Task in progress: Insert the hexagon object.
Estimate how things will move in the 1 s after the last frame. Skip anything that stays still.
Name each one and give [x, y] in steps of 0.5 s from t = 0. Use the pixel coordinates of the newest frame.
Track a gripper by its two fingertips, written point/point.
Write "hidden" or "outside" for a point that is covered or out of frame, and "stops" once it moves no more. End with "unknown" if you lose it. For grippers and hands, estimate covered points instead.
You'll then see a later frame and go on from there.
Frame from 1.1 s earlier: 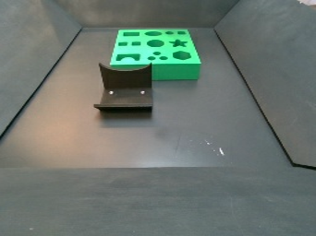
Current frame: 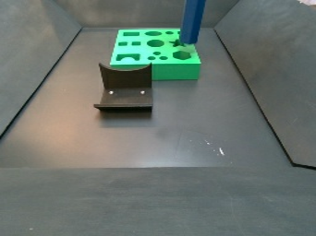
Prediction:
blue hexagonal peg: [194, 11] [187, 26] [187, 35]
robot gripper: outside [177, 11]/[201, 11] [177, 21]/[201, 21]

